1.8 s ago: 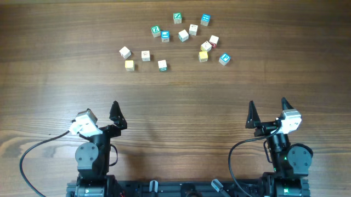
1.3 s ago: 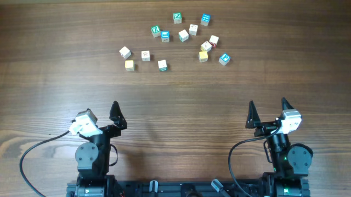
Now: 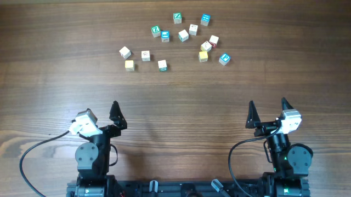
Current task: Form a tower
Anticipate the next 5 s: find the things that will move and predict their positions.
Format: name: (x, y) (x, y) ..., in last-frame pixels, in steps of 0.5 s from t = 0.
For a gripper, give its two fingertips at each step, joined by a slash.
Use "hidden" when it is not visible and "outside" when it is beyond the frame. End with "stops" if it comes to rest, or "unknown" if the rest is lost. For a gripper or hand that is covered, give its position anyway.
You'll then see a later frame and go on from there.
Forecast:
robot's left gripper: (90, 110)/(115, 103) (89, 101)/(117, 99) (56, 35)/(98, 32) (118, 28)/(118, 28) (117, 27)/(117, 27) (138, 33)/(144, 31) (137, 54)/(152, 51) (141, 56)/(152, 54) (142, 56)/(152, 54) stops

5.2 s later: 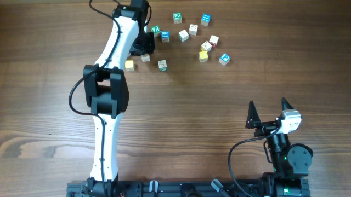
white picture block: (146, 56) (145, 57) (147, 53) (159, 62) (170, 71) (182, 82) (180, 78) (179, 75) (177, 77) stops
white block with green side: (162, 66) (162, 66) (162, 66) hidden hidden hidden (155, 53) stops
robot's left gripper: (142, 54)/(150, 53) (141, 56)/(150, 55) (146, 52)/(150, 51) (167, 71)/(171, 72) (165, 68)/(168, 68) (179, 80)/(183, 79) (178, 77)/(182, 76) (179, 75)/(183, 74) (175, 77)/(179, 76) (173, 77)/(181, 75) (172, 78)/(183, 76)

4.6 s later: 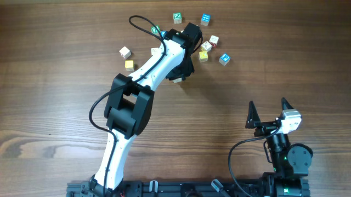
robot's left gripper: (173, 77)/(181, 76) (170, 78)/(185, 75) (148, 33)/(148, 33) (78, 57)/(98, 41) stops
robot's right gripper: (252, 102)/(281, 98) (252, 102)/(281, 98) (252, 102)/(281, 98) (251, 100)/(281, 95) (262, 26)/(295, 20) (228, 31)/(230, 31) (193, 57)/(210, 52) (201, 55)/(206, 54) (193, 54)/(209, 52) (199, 56)/(210, 56) (204, 51)/(210, 50)

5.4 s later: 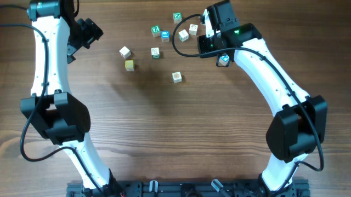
robot's right gripper: (201, 48)/(208, 46) (199, 55)/(205, 54) (189, 86)/(196, 86) (172, 96)/(179, 95) (172, 95)/(180, 95) (172, 99)/(182, 99) (167, 78)/(182, 77) (165, 103)/(183, 97) (168, 102)/(186, 96) (173, 99)/(182, 98) (167, 95)/(185, 93)

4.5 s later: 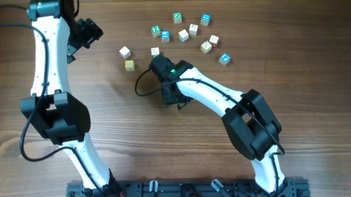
robot's right gripper: (173, 99)/(182, 98) (167, 95)/(185, 93) (164, 66)/(182, 65) (171, 76)/(183, 74) (171, 74)/(182, 72) (176, 75)/(182, 74) (173, 90)/(180, 89) (172, 94)/(179, 93) (170, 93)/(177, 93) (172, 93)/(179, 92) (168, 93)/(183, 91)

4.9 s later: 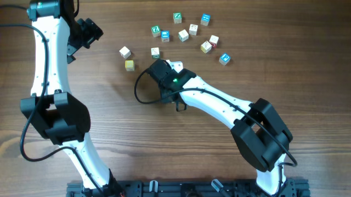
white block with yellow side: (206, 47) (206, 47) (206, 47) (206, 47) (206, 47) (205, 47) (204, 47) hidden (199, 58) (194, 64) (187, 75)
robot's right gripper: (170, 93)/(181, 91) (167, 93)/(184, 91) (169, 93)/(180, 93) (164, 91)/(185, 89) (207, 43)/(232, 43) (202, 39)/(220, 44) (192, 40)/(210, 45) (201, 46)/(210, 47) (204, 46)/(210, 47) (182, 68)/(189, 67) (178, 75)/(196, 72)

